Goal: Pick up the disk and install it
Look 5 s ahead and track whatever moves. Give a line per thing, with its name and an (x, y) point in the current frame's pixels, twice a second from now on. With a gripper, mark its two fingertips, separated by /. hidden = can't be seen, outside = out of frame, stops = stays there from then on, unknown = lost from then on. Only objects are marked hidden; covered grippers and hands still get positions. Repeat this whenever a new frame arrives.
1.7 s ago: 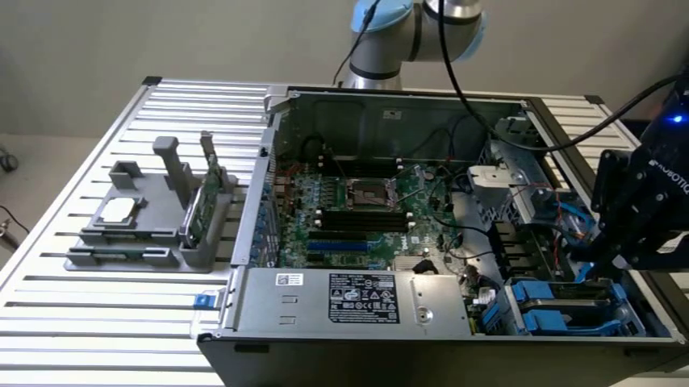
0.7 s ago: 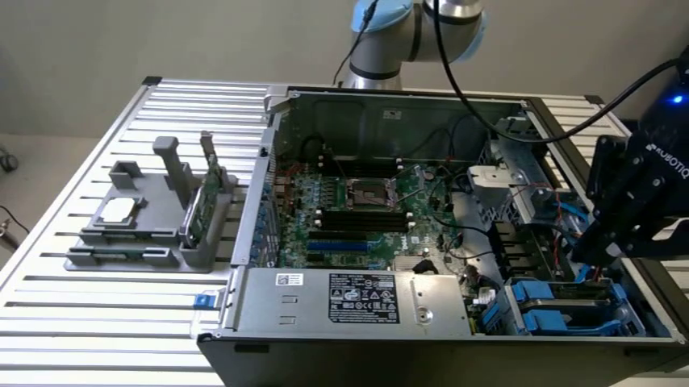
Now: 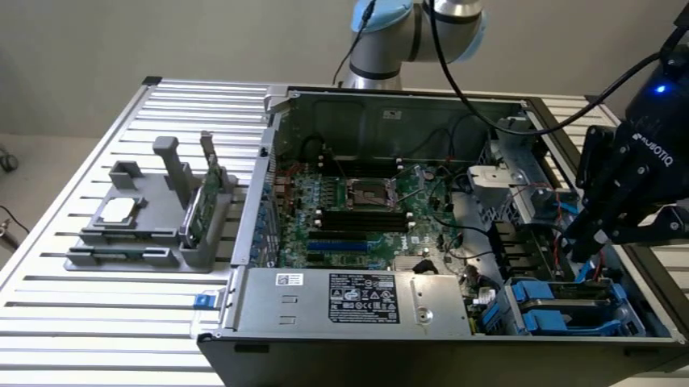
gripper: (577, 256)/(571, 244) (576, 256)/(569, 243) (573, 257)/(566, 245) (572, 257)/(565, 245) (572, 257)/(566, 245) (572, 257)/(566, 245) (571, 259)/(565, 247) (568, 263)/(562, 250) (564, 261)/(561, 256) (564, 266)/(561, 261) (565, 277)/(563, 271)

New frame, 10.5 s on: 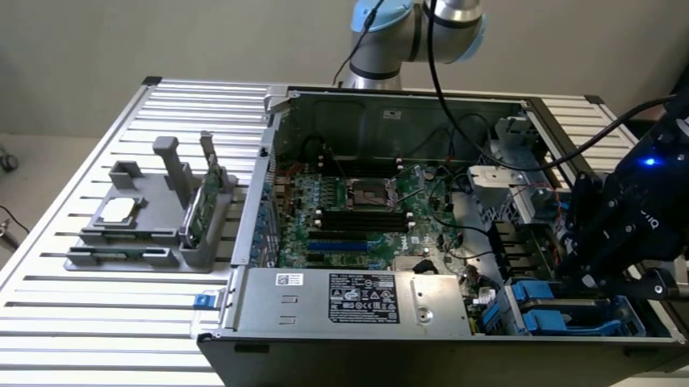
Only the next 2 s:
gripper: (565, 290)/(559, 277) (559, 289)/(553, 276) (554, 286)/(548, 273) (551, 280)/(551, 279) (551, 280)/(551, 279)

